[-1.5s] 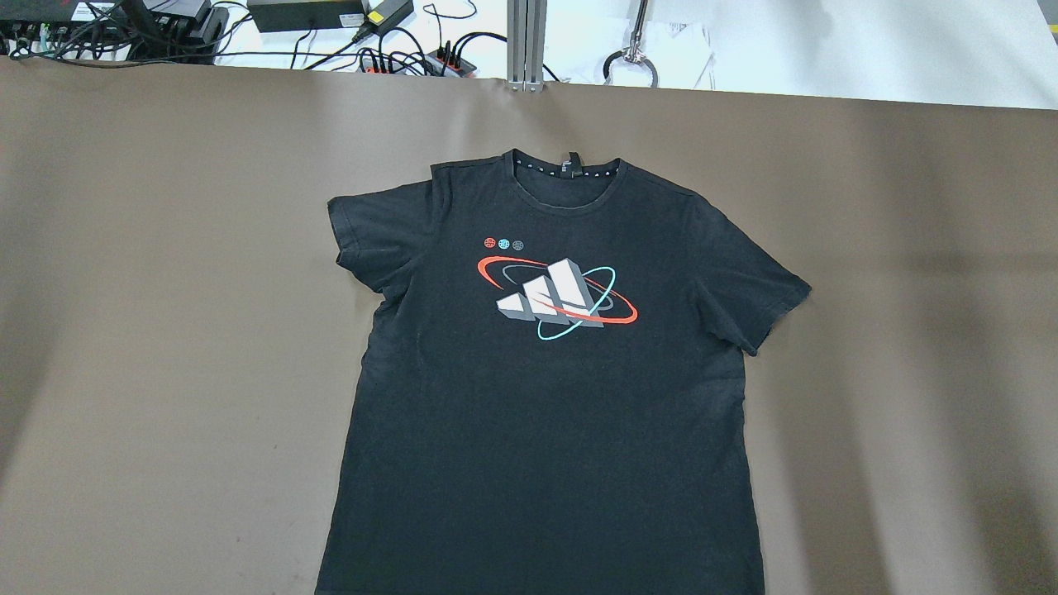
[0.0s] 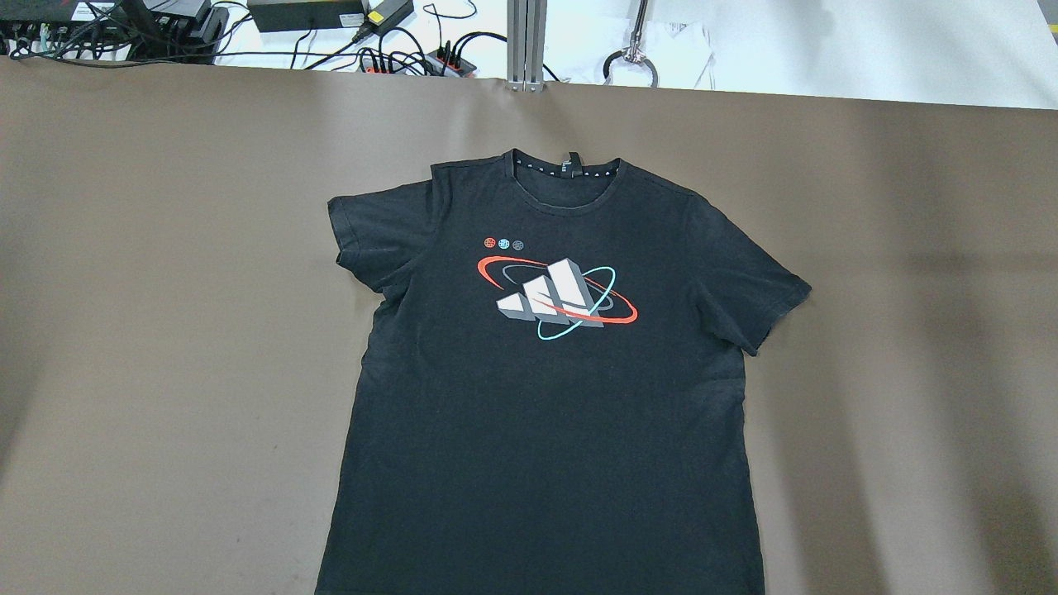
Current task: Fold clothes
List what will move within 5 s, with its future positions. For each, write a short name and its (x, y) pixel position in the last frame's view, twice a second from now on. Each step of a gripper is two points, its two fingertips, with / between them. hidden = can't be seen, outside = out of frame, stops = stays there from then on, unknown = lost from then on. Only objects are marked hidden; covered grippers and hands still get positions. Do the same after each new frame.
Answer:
robot's right gripper: outside outside (907, 219)/(969, 209) (824, 260)/(875, 253) (805, 277)/(845, 271) (798, 288)/(835, 281) (799, 293)/(828, 288) (801, 288)/(801, 288) (771, 274)/(772, 274) (713, 271)/(714, 271) (668, 272)/(668, 272)

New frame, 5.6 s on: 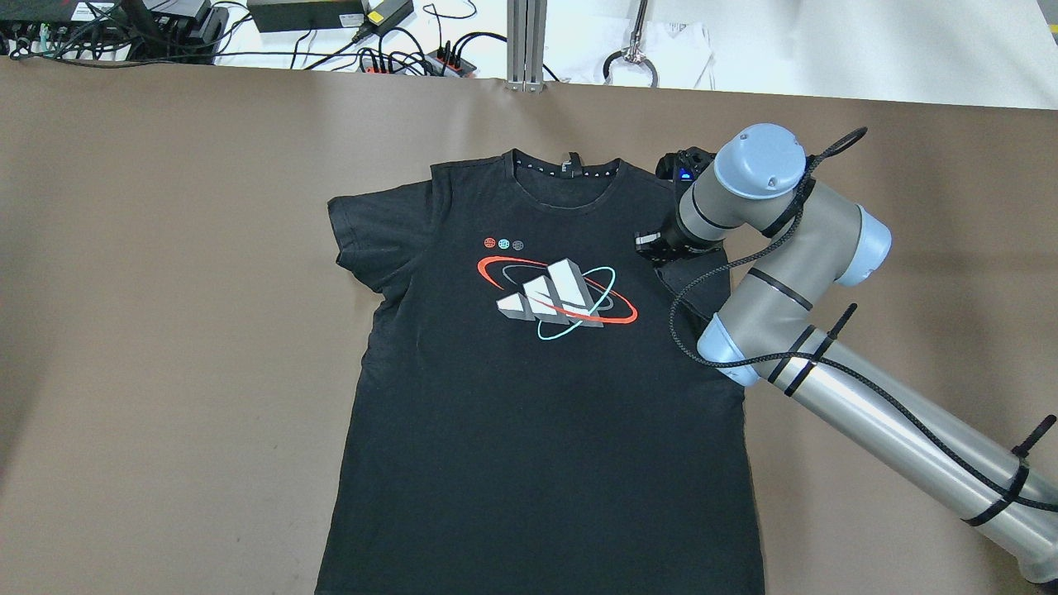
robot's left gripper: outside outside outside outside outside outside outside outside outside outside (73, 123)/(122, 130)
robot's right gripper: (656, 263)/(657, 263) (659, 258)/(659, 258) (651, 261)/(652, 261) (645, 259)/(656, 259) (650, 274)/(701, 273) (663, 313)/(715, 311) (663, 333)/(716, 332) (662, 348)/(715, 348) (666, 374)/(721, 377) (668, 373)/(725, 378) (666, 354)/(723, 359)

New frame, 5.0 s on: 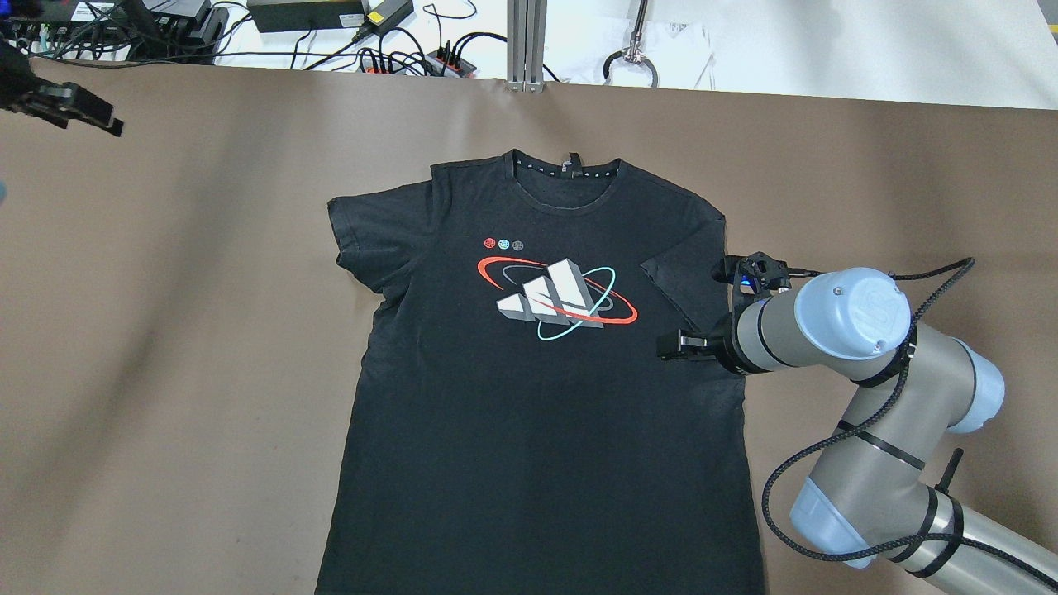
robot's left gripper: (66, 123)/(116, 130) (230, 141)/(274, 145) (303, 183)/(324, 186) (325, 199)/(342, 202) (329, 201)/(345, 203) (335, 203)/(338, 203) (322, 209)/(322, 209) (309, 217)/(310, 217) (324, 213)/(325, 213) (399, 246)/(400, 246) (452, 286)/(453, 285)
robot's right gripper: (666, 354)/(723, 359) (658, 347)/(715, 352) (659, 331)/(716, 337) (660, 328)/(717, 334) (660, 327)/(718, 333) (660, 327)/(717, 333) (658, 327)/(716, 333) (658, 327)/(716, 333) (659, 327)/(717, 333) stops

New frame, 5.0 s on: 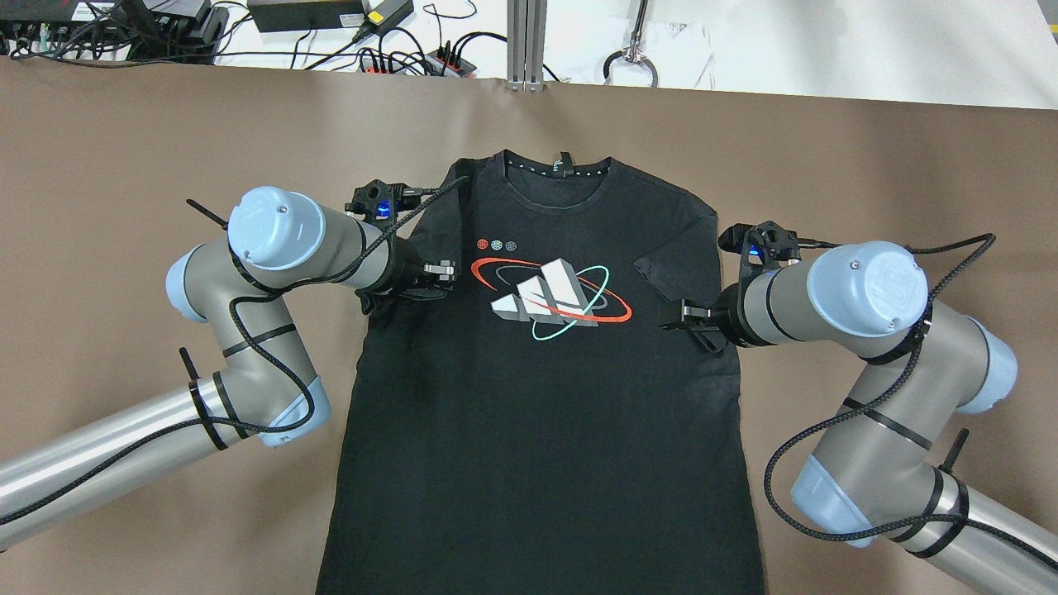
robot's left gripper: (451, 285)/(452, 285) (471, 260)/(472, 260) (477, 222)/(478, 222) (484, 222)/(485, 222) (515, 254)/(517, 254) (489, 251)/(536, 238) (458, 259)/(509, 245) (408, 280)/(457, 267) (378, 301)/(428, 287) (342, 347)/(396, 329) (326, 387)/(381, 364)
robot's right gripper: (667, 323)/(724, 329) (667, 325)/(724, 331) (667, 329)/(725, 335) (672, 334)/(730, 340) (674, 335)/(731, 341) (673, 335)/(730, 342) (670, 334)/(727, 340) (672, 335)/(730, 342) (673, 336)/(730, 343) (680, 353)/(736, 373) (714, 448)/(764, 481)

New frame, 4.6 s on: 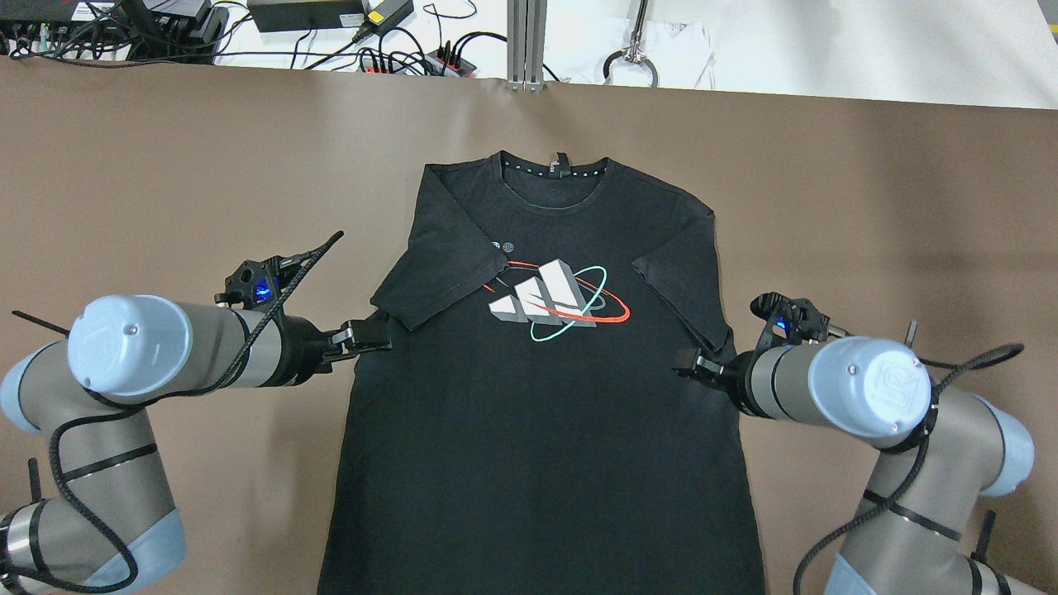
robot's left gripper: (336, 363)/(391, 342) (326, 389)/(381, 366) (329, 393)/(384, 369) (336, 399)/(391, 377) (333, 403)/(388, 380) (323, 489)/(377, 462) (300, 590)/(338, 573) outside/(336, 589) outside outside outside
robot's right gripper: (683, 370)/(738, 394) (723, 481)/(770, 515) (744, 584)/outside outside outside outside stops

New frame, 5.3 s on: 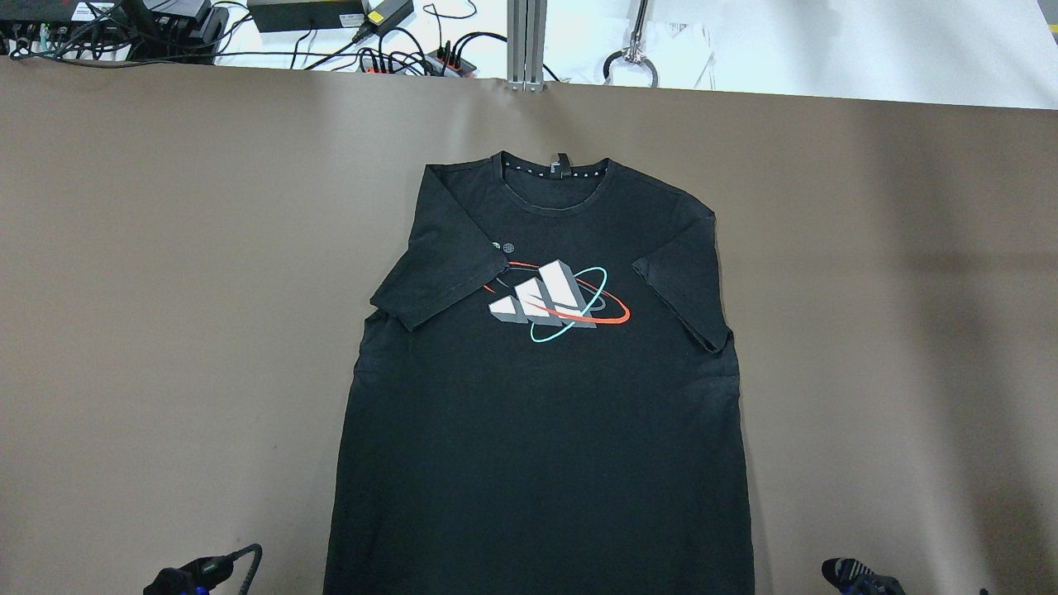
black printed T-shirt: (546, 388) (551, 376) (556, 324) (557, 297) (557, 276) (557, 268) (553, 258) stops
robot's left gripper: outside (332, 500)/(333, 499) (356, 352)/(358, 351) (349, 250)/(351, 249) (368, 184)/(369, 183) (391, 167)/(392, 166) (379, 154)/(383, 152) (358, 153)/(384, 136) (356, 155)/(385, 136) (360, 153)/(389, 134) (365, 152)/(394, 132)
robot's right gripper: outside (747, 530)/(748, 531) (767, 376)/(768, 377) (783, 267)/(784, 268) (767, 200)/(768, 201) (749, 188)/(750, 188) (739, 179)/(743, 181) (725, 174)/(757, 192) (721, 268)/(754, 288) (724, 326)/(754, 348) (720, 334)/(745, 355)

